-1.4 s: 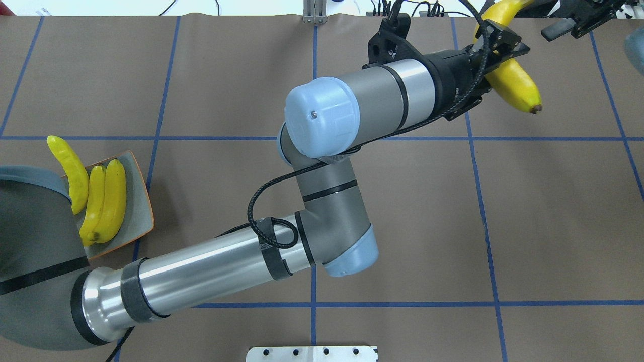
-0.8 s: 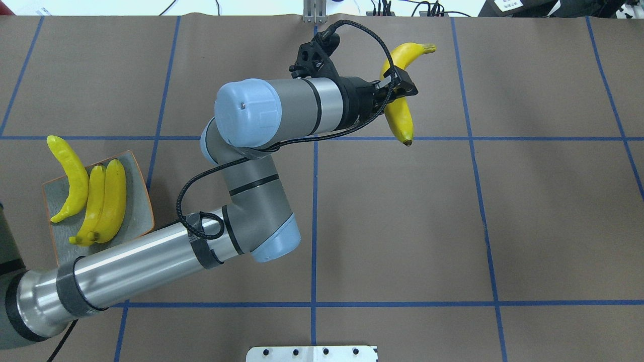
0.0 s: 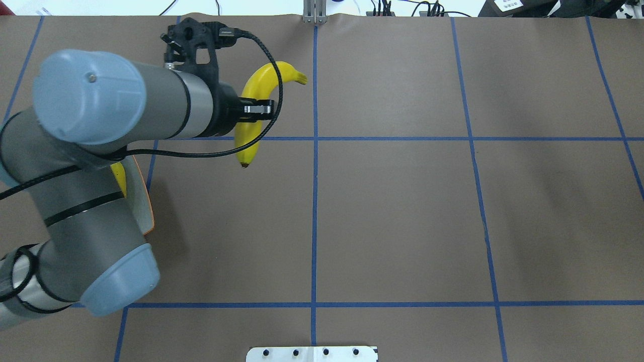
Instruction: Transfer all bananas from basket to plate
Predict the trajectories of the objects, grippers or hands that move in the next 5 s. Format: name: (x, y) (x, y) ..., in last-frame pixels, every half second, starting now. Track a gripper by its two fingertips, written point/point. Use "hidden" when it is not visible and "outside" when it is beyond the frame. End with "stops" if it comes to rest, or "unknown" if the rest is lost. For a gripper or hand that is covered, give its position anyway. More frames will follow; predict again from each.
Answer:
yellow banana: (260, 108) (189, 122) (118, 136) (91, 156) (84, 174) (86, 184) (86, 189) (86, 190) (85, 200) stops
robot's left gripper: (250, 112)/(271, 113) (167, 135)/(188, 141) (107, 140)/(128, 146) (78, 156)/(99, 161) (76, 173)/(95, 179) (79, 186)/(97, 191) (79, 190)/(97, 195) (79, 191)/(96, 195) (71, 188)/(100, 196) (66, 187)/(104, 197) (64, 170)/(102, 179)
robot's right gripper: (589, 17)/(630, 21) (585, 55)/(625, 57) (576, 67)/(616, 69) (566, 73)/(605, 75) (557, 79)/(596, 81) stops

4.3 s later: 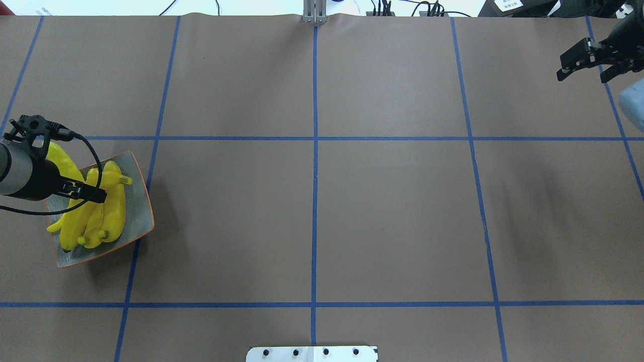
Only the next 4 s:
robot's left gripper: (65, 187)/(103, 197) (69, 183)/(106, 192) (39, 121)/(80, 135) outside outside outside outside stops
robot's right gripper: (553, 82)/(591, 83) (553, 81)/(592, 83) (562, 82)/(603, 82) (582, 86)/(622, 84) outside outside outside stops

